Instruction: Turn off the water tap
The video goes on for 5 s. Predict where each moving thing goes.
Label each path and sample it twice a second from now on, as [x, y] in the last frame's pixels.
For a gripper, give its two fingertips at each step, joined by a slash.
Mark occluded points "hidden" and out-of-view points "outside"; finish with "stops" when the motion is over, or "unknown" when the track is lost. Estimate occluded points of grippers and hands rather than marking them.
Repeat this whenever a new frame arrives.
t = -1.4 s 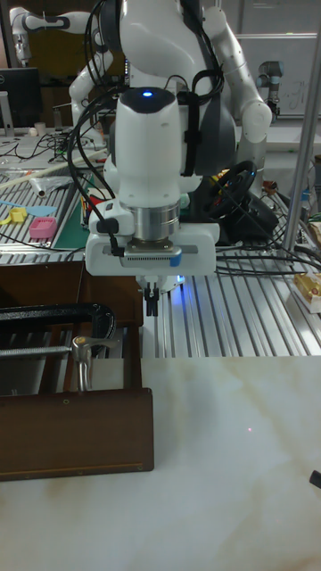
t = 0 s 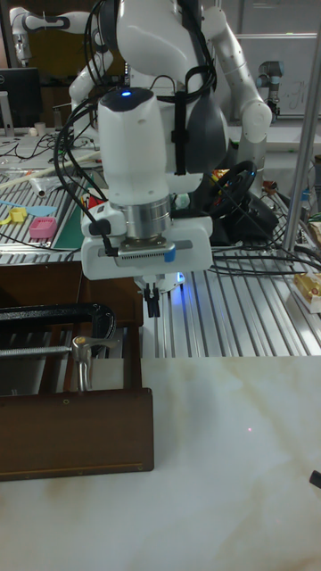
robot gripper: [151, 316]/[157, 316] [151, 316]/[157, 316] [151, 316]/[157, 316] [151, 316]/[157, 316] [151, 317]/[157, 316] [151, 317]/[157, 317] [143, 320]/[150, 319] [138, 323]/[144, 322] [135, 326]/[141, 326] [134, 328]/[140, 328] [134, 328]/[140, 328]

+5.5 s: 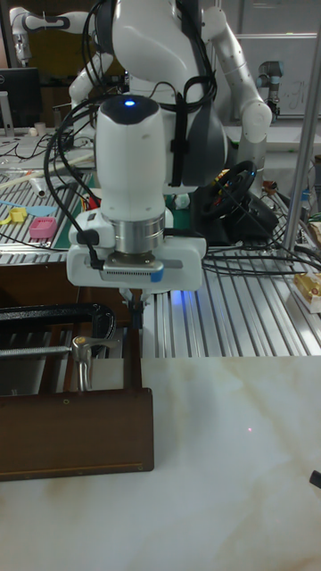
metal water tap: [87, 356] [87, 356] [87, 356] [87, 356] [87, 357] [86, 357] [84, 359] [82, 360] [81, 360] stops
robot gripper: [134, 328]/[140, 328] [129, 333]/[135, 333] [124, 338]/[130, 338] [120, 343]/[127, 343] [117, 348]/[124, 348] [112, 353]/[119, 353] [105, 359]/[113, 359] [100, 364]/[107, 364] [95, 366]/[103, 366] [91, 369]/[98, 369] [84, 370]/[92, 370]

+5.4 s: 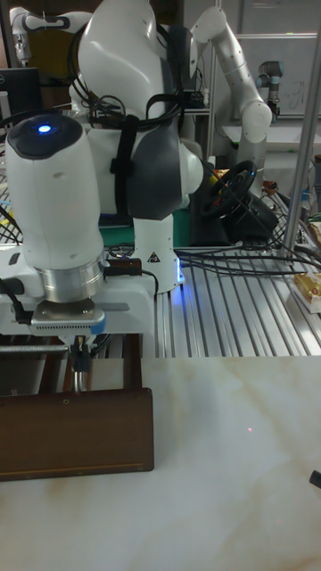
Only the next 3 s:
metal water tap: [78, 362] [76, 363] [73, 365] stops
robot gripper: [78, 371]/[86, 371] [76, 374]/[84, 374] [74, 377]/[81, 377] [74, 379]/[82, 379] [87, 378]/[94, 378] [110, 365]/[118, 365] [134, 349]/[142, 349]

